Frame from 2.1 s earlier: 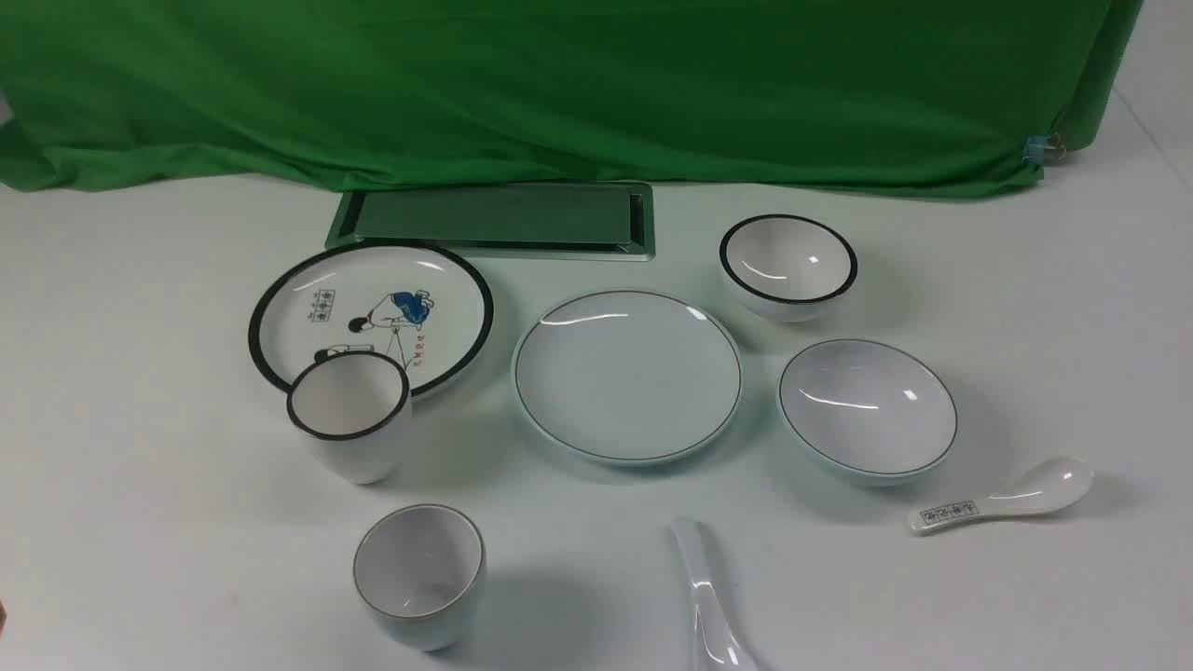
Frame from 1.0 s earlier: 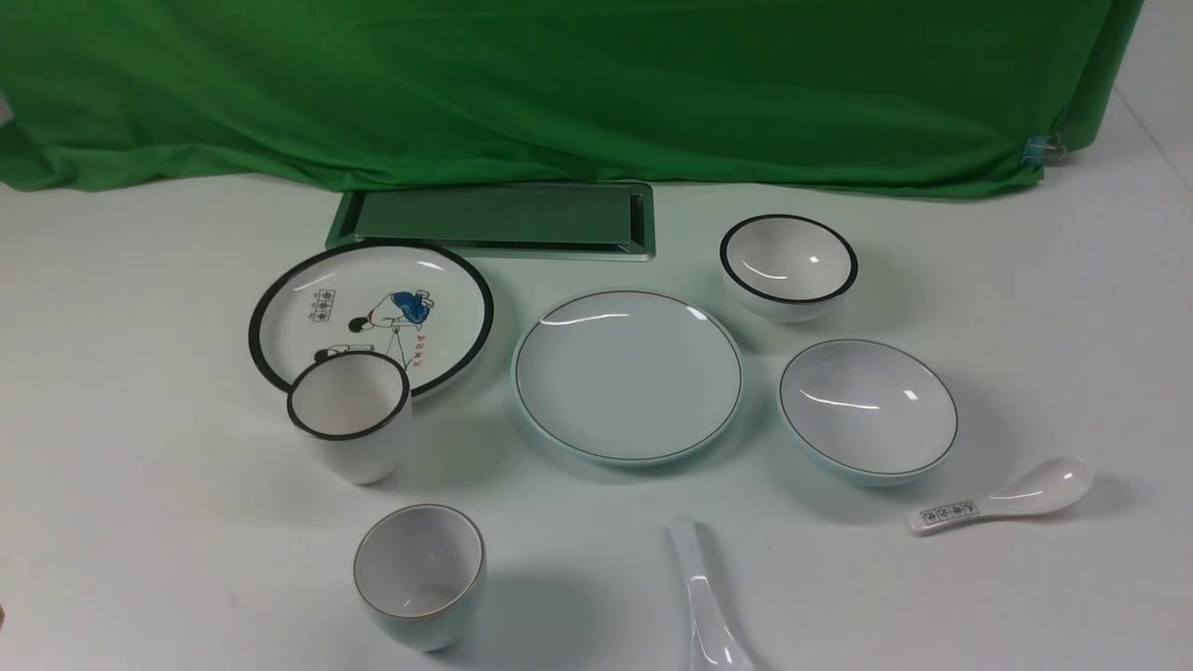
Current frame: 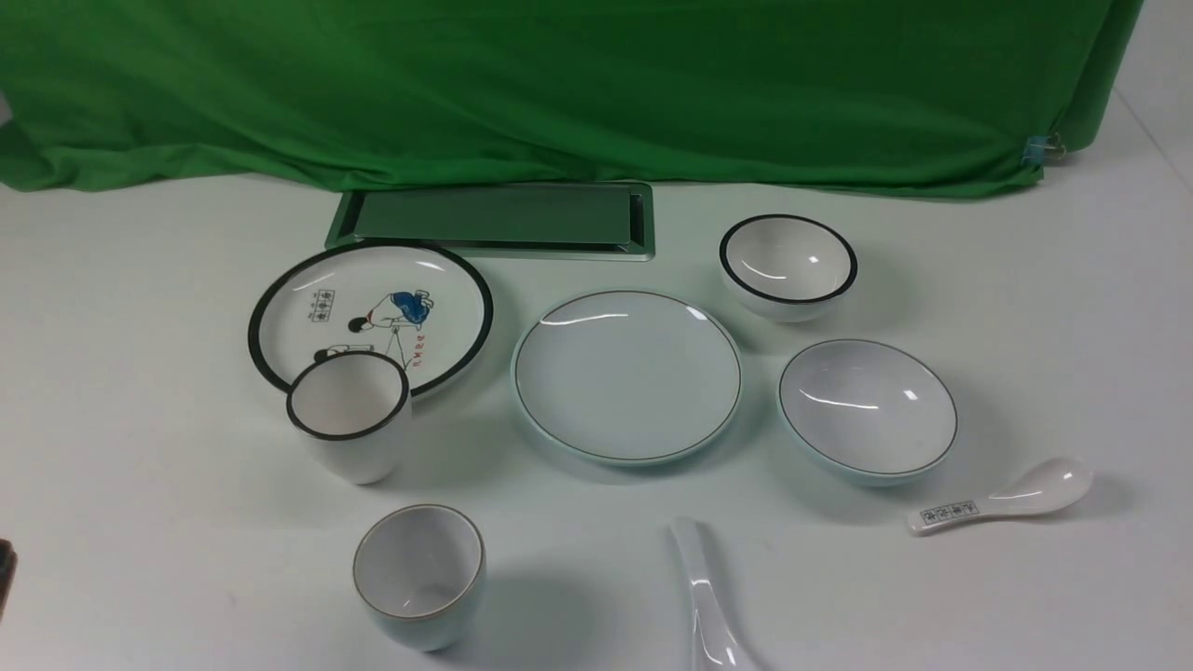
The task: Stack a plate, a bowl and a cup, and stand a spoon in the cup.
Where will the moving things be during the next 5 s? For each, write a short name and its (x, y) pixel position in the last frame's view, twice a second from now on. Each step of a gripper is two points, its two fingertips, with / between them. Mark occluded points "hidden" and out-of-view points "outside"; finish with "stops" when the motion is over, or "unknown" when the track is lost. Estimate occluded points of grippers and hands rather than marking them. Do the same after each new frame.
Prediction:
pale blue thin-rimmed bowl: (869, 412) (869, 412) (869, 412) (869, 412) (860, 398) (772, 329) (646, 322) (617, 345) stops
pale blue thin-rimmed cup: (419, 576) (419, 576) (419, 576) (419, 576) (419, 576) (419, 576) (419, 576) (419, 576) (430, 558) (497, 446) (610, 298)
robot's left gripper: outside outside (69, 389)/(69, 389) (423, 420)/(423, 420) (480, 436)/(480, 436) (437, 431)/(437, 431) (372, 467)/(372, 467) (324, 479)/(366, 503) (369, 538)/(424, 569) (473, 365)/(476, 367) (583, 283)/(586, 284)
robot's right gripper: outside outside outside (978, 377)/(1035, 360) (913, 413)/(940, 408) (840, 284)/(847, 282) (674, 305)/(681, 303) (672, 316)/(719, 300) (784, 262)/(826, 234) (820, 223)/(858, 198) (884, 355)/(921, 327)

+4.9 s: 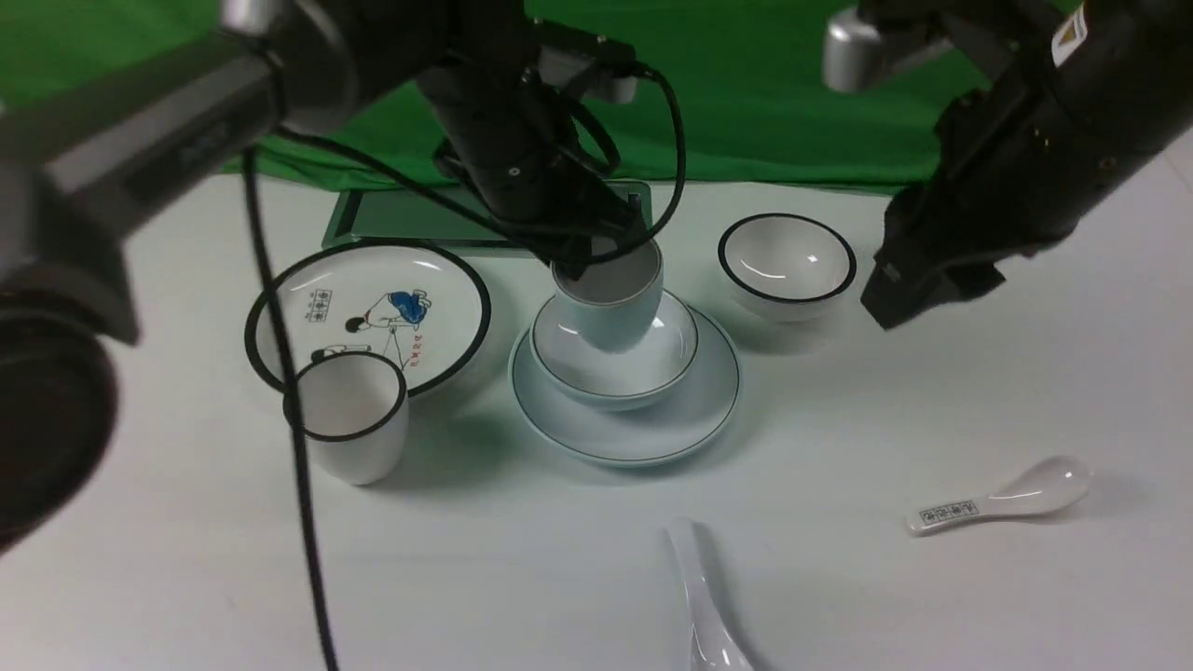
pale blue thin-rimmed cup: (608, 291) (619, 328) stops
plain white ceramic spoon: (710, 611) (710, 611) (710, 611) (710, 611) (715, 589) (709, 428) (603, 160) (611, 234) (607, 267) stops
robot's left gripper: (580, 267)/(582, 268) (580, 293)/(601, 304) outside (232, 332)/(232, 332) (165, 473)/(165, 473) (166, 440)/(166, 440) (185, 381)/(185, 381) (189, 326)/(189, 326) (119, 405)/(119, 405) outside outside
robot's right gripper: (877, 306)/(915, 278) (890, 481)/(927, 453) (737, 537)/(771, 496) (653, 523)/(715, 470) (660, 579)/(710, 542) (631, 332)/(651, 312) (564, 74)/(589, 58) (580, 185)/(602, 174) (620, 168)/(646, 155) (799, 100)/(800, 99) (1137, 166)/(1142, 160)

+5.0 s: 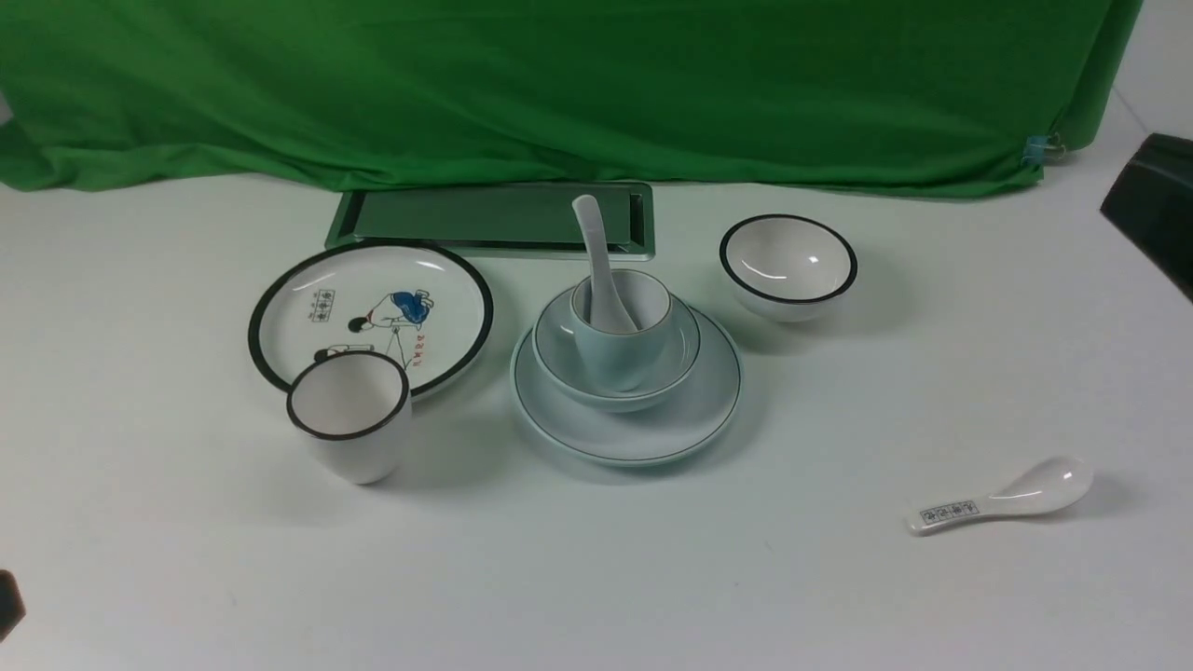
robot's left gripper: outside outside outside outside outside outside (30, 549)/(30, 549) (30, 573)/(30, 573) (43, 611)/(43, 611) (20, 609)/(20, 609) (14, 609)/(14, 609)
robot's right gripper: (1137, 166)/(1142, 160) (1151, 182)/(1155, 178) outside outside outside outside outside outside outside stops

